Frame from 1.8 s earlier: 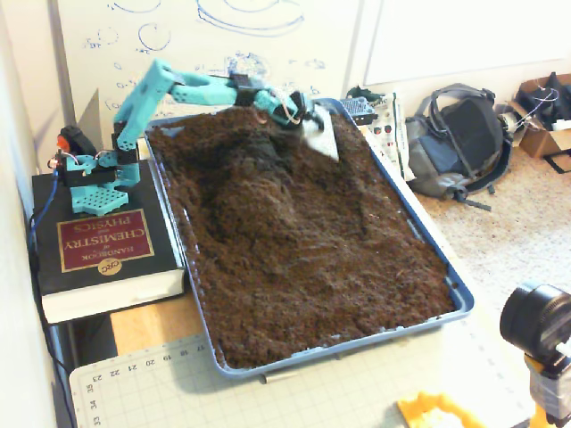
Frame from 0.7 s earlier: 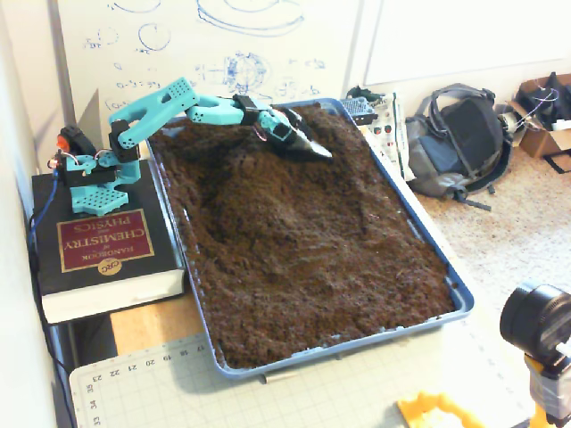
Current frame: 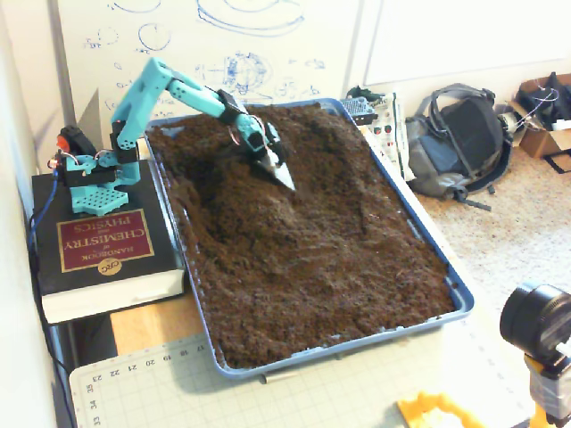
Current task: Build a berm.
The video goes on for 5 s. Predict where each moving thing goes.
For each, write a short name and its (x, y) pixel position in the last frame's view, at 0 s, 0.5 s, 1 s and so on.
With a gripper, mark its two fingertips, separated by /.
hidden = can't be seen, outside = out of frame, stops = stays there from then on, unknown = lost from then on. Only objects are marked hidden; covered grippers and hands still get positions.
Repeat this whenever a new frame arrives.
scoop gripper: (293, 189)/(293, 189) (282, 181)/(282, 181) (304, 160)/(304, 160) (295, 156)/(295, 156) (270, 158)/(270, 158) (252, 159)/(252, 159) (244, 133)/(244, 133) (199, 171)/(199, 171) (200, 190)/(200, 190) (206, 190)/(206, 190) (211, 188)/(211, 188)

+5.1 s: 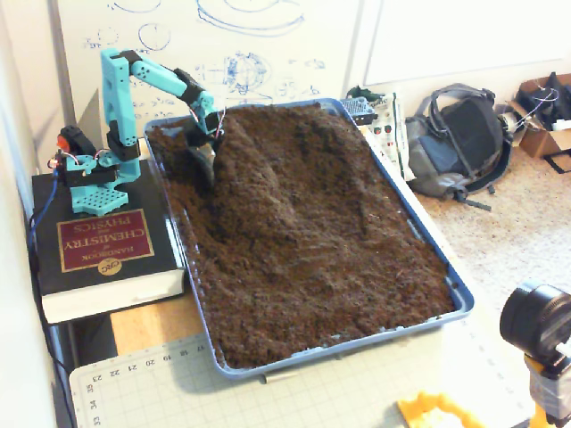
scoop gripper: (212, 187)/(212, 187) (220, 169)/(220, 169) (179, 195)/(179, 195) (190, 210)/(190, 210) (203, 222)/(203, 222) (222, 215)/(222, 215) (240, 192)/(240, 192) (226, 197)/(226, 197) (217, 226)/(217, 226) (220, 244)/(220, 244) (226, 246)/(226, 246)

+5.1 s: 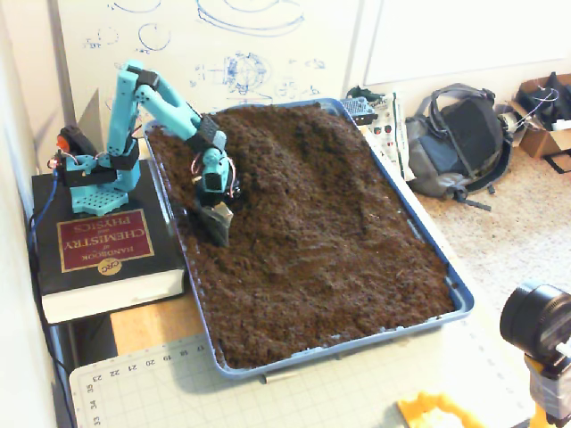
scoop gripper: (227, 246)/(227, 246) (233, 243)/(233, 243) (256, 232)/(256, 232) (232, 201)/(232, 201) (209, 170)/(209, 170) (194, 189)/(194, 189) (202, 195)/(202, 195) (209, 194)/(209, 194) (227, 176)/(227, 176) (237, 164)/(237, 164) (254, 165)/(254, 165)

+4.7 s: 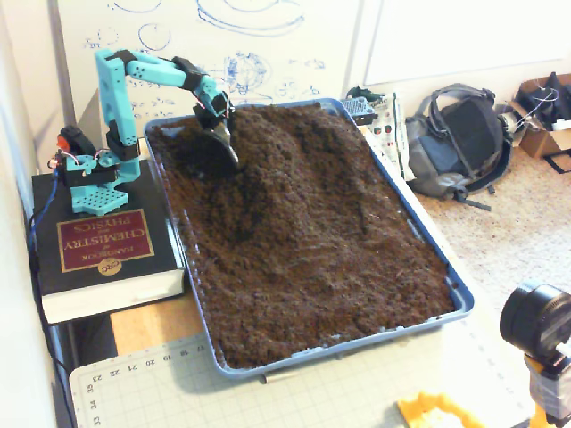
scoop gripper: (237, 164)/(237, 164) (266, 166)/(266, 166) (294, 168)/(294, 168) (323, 169)/(323, 169) (315, 171)/(315, 171) (298, 170)/(298, 170) (294, 154)/(294, 154) (292, 142)/(292, 142) (305, 150)/(305, 150) (309, 162)/(309, 162) (297, 167)/(297, 167)

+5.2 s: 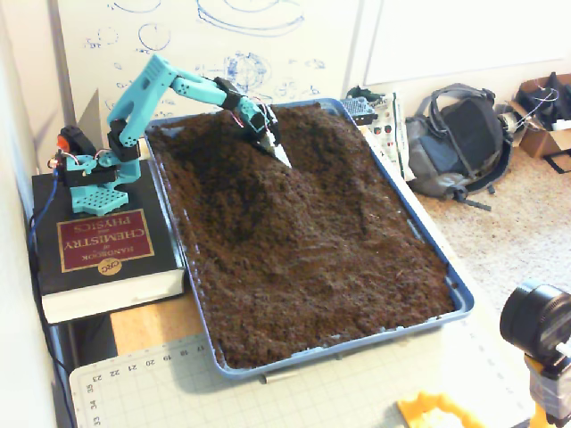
scoop gripper: (290, 167)/(290, 167) (300, 178)/(300, 178) (331, 221)/(331, 221) (321, 219)/(321, 219) (310, 216)/(310, 216) (306, 205)/(306, 205) (291, 179)/(291, 179) (240, 160)/(240, 160) (216, 169)/(216, 169) (210, 181)/(210, 181) (199, 189)/(199, 189)

